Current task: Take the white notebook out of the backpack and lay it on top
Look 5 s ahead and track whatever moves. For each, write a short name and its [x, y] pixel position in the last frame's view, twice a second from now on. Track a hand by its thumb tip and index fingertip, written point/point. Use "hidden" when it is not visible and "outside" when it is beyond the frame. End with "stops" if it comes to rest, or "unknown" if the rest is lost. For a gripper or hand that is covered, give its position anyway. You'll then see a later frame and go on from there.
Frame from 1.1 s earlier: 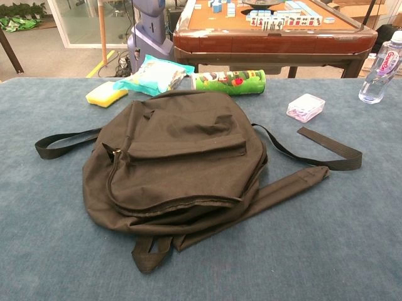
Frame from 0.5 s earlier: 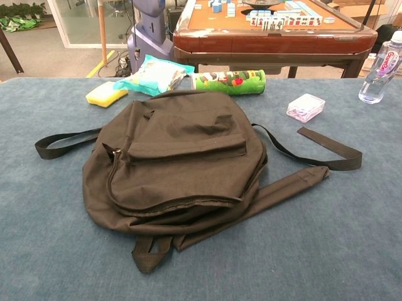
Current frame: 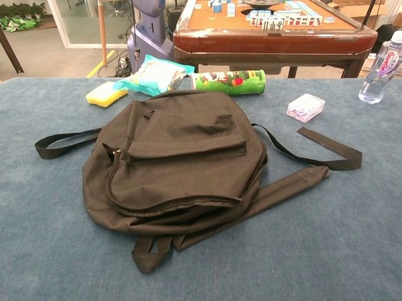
black backpack: [175, 166] [175, 166] [175, 166] [175, 166] [175, 166] [175, 162] [176, 153] [178, 147] [178, 148] stops
left robot hand: outside outside outside outside outside [0, 114]/[22, 55] [47, 128]/[79, 78] [118, 155]/[151, 116] [138, 168]/[171, 136] [140, 174]/[175, 144] [140, 178]/[176, 149]
right robot hand: outside [325, 182]/[284, 140] [241, 199]/[203, 159] [203, 198]/[173, 166] [183, 159]/[170, 144] [178, 109]/[174, 97] [185, 80]/[184, 67] [198, 63]/[197, 49] [204, 66]/[202, 51] [208, 71]/[205, 57] [208, 72]/[204, 58]

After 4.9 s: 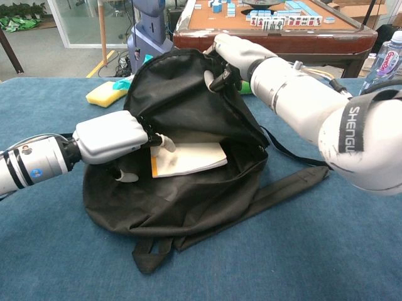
black backpack: [178, 151] [179, 151] [182, 151] [184, 149] [186, 146] [186, 146] [185, 150] [184, 153] [181, 165] stops
white notebook with yellow spine: [185, 150] [185, 150] [192, 148] [197, 145] [199, 142] [170, 123] [129, 87] [76, 40] [71, 33] [104, 71] [119, 123]
left robot hand: [137, 179]/[173, 150] [151, 177]/[187, 147] [164, 174]/[197, 145] [176, 162]/[201, 140] [185, 153]/[194, 143] [152, 119]/[157, 111] [90, 66]/[98, 60] [19, 11]/[35, 10] [23, 1]/[36, 0] [79, 47]/[84, 37] [95, 116]/[119, 69]
right robot hand: [207, 72]/[203, 58] [211, 73]/[207, 59] [212, 69]/[209, 56] [214, 66]/[211, 52] [219, 59]/[216, 44] [222, 61]/[220, 47] [223, 70]/[221, 55] [221, 79]/[218, 64] [208, 123]/[190, 95] [236, 116]/[203, 65] [276, 88]/[245, 32]

